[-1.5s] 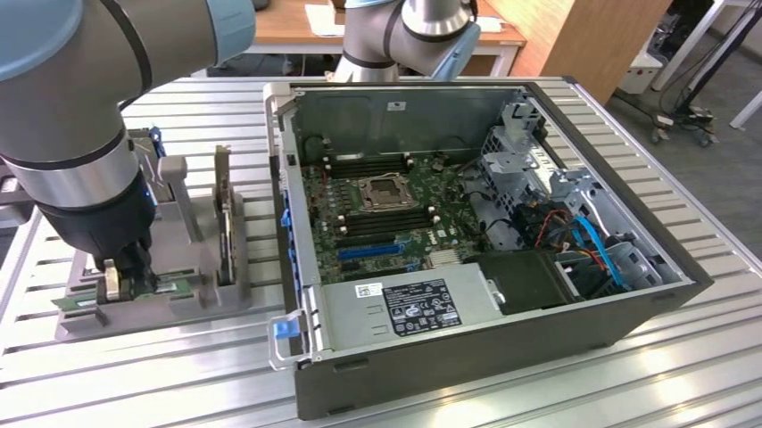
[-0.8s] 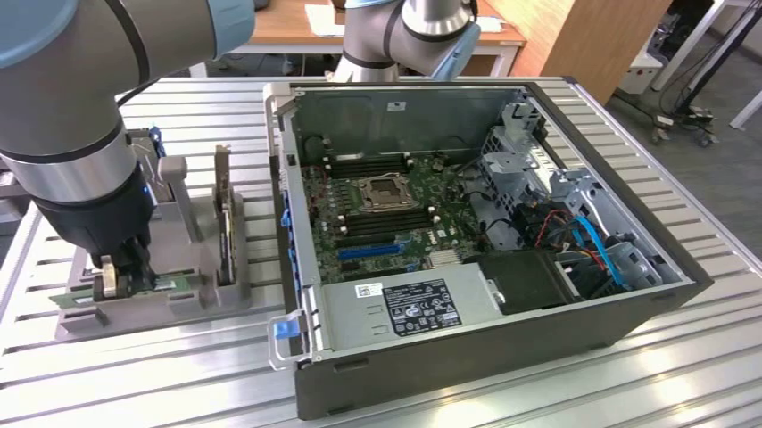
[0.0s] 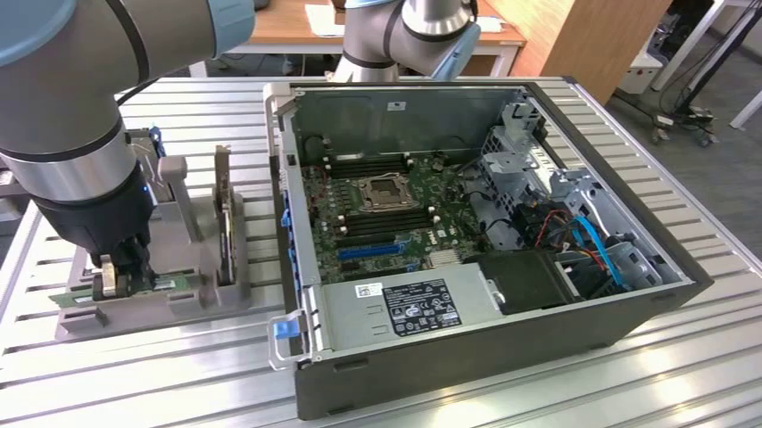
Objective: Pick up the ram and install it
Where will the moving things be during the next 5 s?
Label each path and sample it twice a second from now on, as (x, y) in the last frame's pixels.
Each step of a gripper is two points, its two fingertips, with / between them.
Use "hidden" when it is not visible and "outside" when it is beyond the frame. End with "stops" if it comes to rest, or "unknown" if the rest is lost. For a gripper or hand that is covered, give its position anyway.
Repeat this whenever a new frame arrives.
green RAM stick: (120, 291) (120, 291) (119, 290) (117, 288) (114, 285) (112, 281) (109, 278) (107, 275) (104, 272) (102, 269) (98, 265)
gripper: (144, 284)/(143, 285) (144, 284)/(143, 285) (143, 283)/(142, 284) (141, 280)/(141, 281) (139, 277)/(139, 278) (137, 273)/(137, 275) (135, 270)/(135, 271) (133, 266)/(133, 267) (131, 263)/(131, 264) (130, 260)/(129, 261) (127, 256)/(127, 257)

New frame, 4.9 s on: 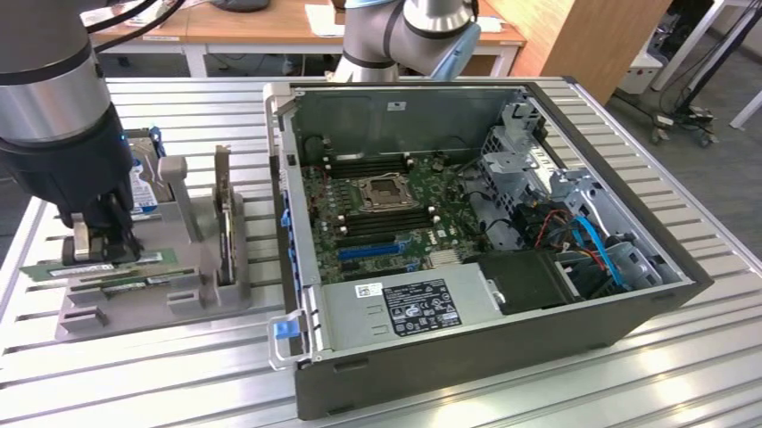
green RAM stick: (99, 265) (97, 262) (95, 260) (93, 258) (92, 256) (90, 254) (88, 251) (84, 246) (80, 242) (76, 237) (71, 232)
gripper: (128, 257)/(128, 258) (126, 253)/(125, 254) (125, 252)/(125, 253) (125, 252)/(124, 253) (124, 250)/(123, 251) (121, 246)/(121, 247) (119, 242)/(119, 243) (116, 237)/(116, 238) (113, 233)/(113, 234) (111, 228)/(111, 229) (108, 223)/(107, 224)

